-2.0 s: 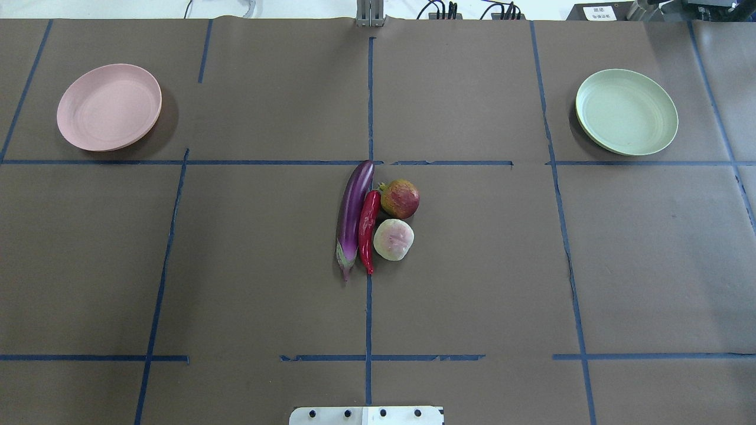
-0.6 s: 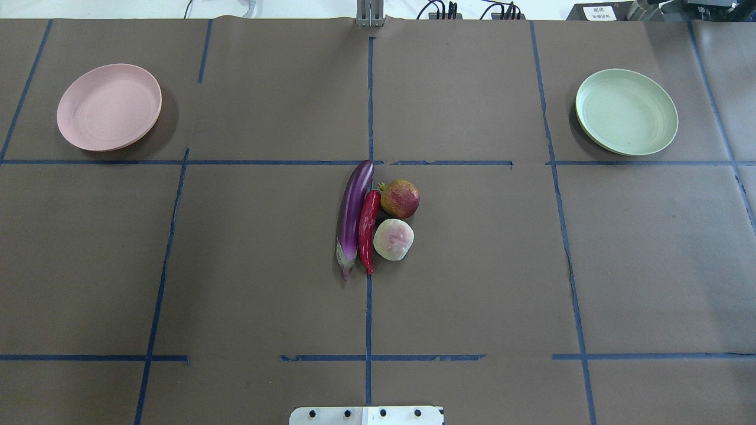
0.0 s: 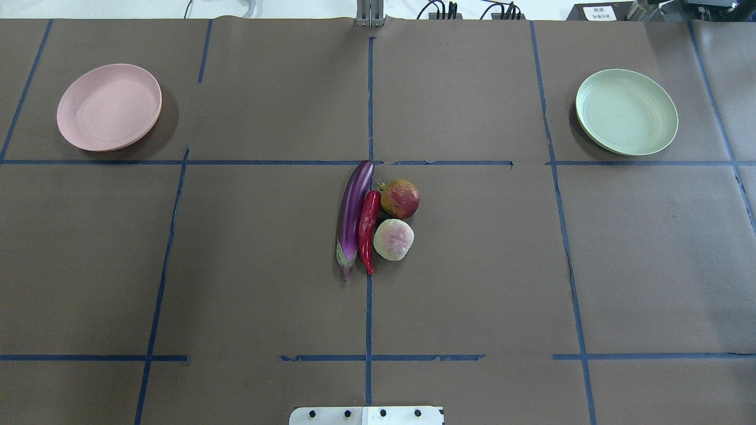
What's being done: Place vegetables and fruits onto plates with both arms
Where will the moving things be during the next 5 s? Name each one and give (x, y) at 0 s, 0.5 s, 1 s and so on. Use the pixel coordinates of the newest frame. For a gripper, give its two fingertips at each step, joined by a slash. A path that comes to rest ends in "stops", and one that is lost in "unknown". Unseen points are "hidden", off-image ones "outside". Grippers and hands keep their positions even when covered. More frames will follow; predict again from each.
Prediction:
red pomegranate: (399, 198) (399, 198) (399, 198) (399, 198) (399, 198) (399, 198) (399, 198) (412, 187) (464, 145) (558, 105) (632, 95)
robot's left gripper: outside outside outside outside outside outside outside outside outside (105, 164)/(146, 172) (234, 195)/(274, 209)
robot's right gripper: outside (751, 205)/outside (581, 172)/(628, 177) (443, 183)/(490, 189) (398, 184)/(441, 194) (381, 188)/(422, 199) (380, 192)/(420, 203) (384, 188)/(420, 199) (449, 130)/(486, 141) (542, 85)/(579, 90) (610, 94)/(647, 96)

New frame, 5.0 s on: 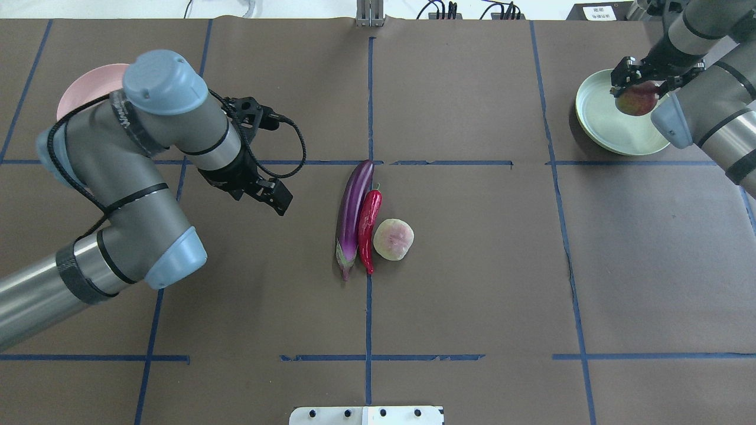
purple eggplant: (353, 217) (353, 217) (353, 217) (353, 217) (330, 192) (305, 164) (161, 96) (96, 77) (91, 85) (98, 91) (94, 92)
red pomegranate: (637, 97) (658, 114) (660, 129) (658, 131) (660, 127) (663, 122) hidden (661, 112) stops
robot's left gripper: (240, 198)/(279, 212) (287, 224)/(325, 236) (319, 240)/(355, 250) (329, 253)/(358, 263) (336, 252)/(352, 256) (283, 202)/(299, 201) (161, 133)/(175, 131) (91, 120)/(105, 120) (74, 122)/(108, 122) (67, 117)/(112, 117) (72, 113)/(117, 111)
robot's right gripper: (613, 96)/(651, 97) (642, 112)/(680, 112) (652, 109)/(695, 108) (653, 103)/(696, 103) (638, 94)/(680, 98) (561, 118)/(602, 132) (458, 183)/(501, 200) (413, 217)/(456, 235) (385, 232)/(427, 250) (374, 235)/(415, 255) (367, 227)/(406, 250)

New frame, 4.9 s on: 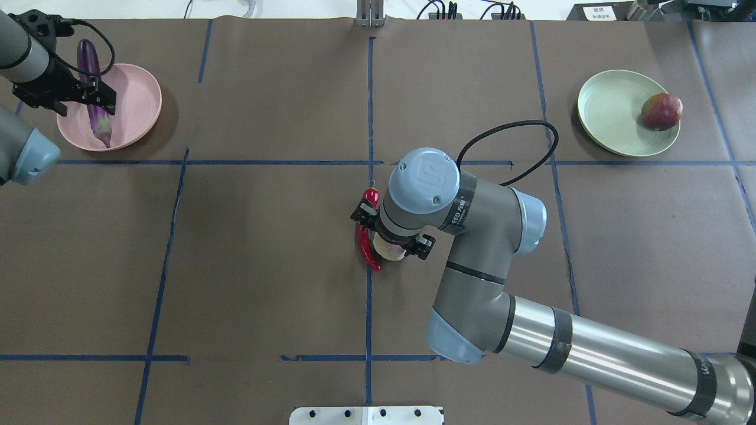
red chili pepper: (367, 229) (367, 229) (367, 229) (367, 229) (367, 229) (367, 229) (364, 213) (322, 172) (203, 122) (136, 100) (121, 98)
pale peach: (393, 240) (393, 238) (436, 193) (526, 128) (591, 103) (628, 97) (633, 97) (630, 97) (630, 97) hidden hidden
robot's left gripper: (70, 113)/(115, 112) (120, 129)/(162, 121) (246, 186)/(288, 182) (315, 200)/(357, 201) (349, 202)/(391, 205) (357, 209)/(393, 212) (364, 208)/(379, 210) (309, 153)/(321, 152) (181, 100)/(194, 99) (113, 87)/(126, 86) (95, 82)/(134, 79)
robot's right gripper: (366, 228)/(405, 251) (378, 228)/(411, 248) (421, 184)/(450, 202) (505, 120)/(537, 132) (584, 97)/(618, 101) (616, 95)/(651, 97) (610, 90)/(654, 92) (605, 93)/(650, 97) (600, 110)/(644, 119) (557, 143)/(601, 159) (543, 154)/(587, 168)

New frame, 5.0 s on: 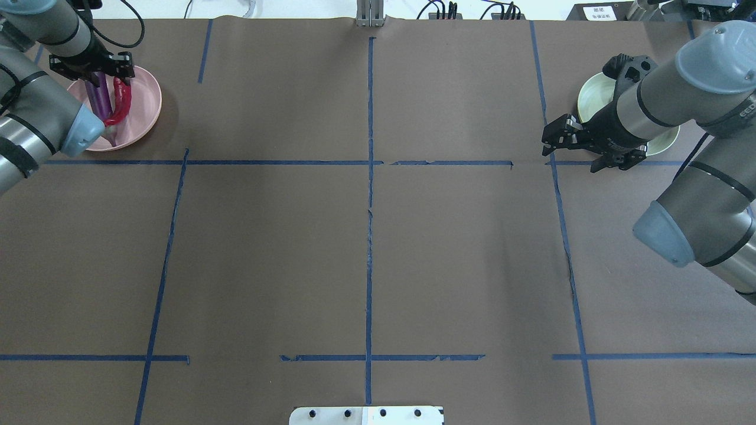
robot's left gripper: (94, 80)/(134, 77) (46, 75)/(91, 77) outside/(28, 117) outside outside outside outside stops
robot's right gripper: (544, 154)/(588, 168) (604, 136)/(651, 149) (699, 157)/(749, 161) outside outside outside outside stops

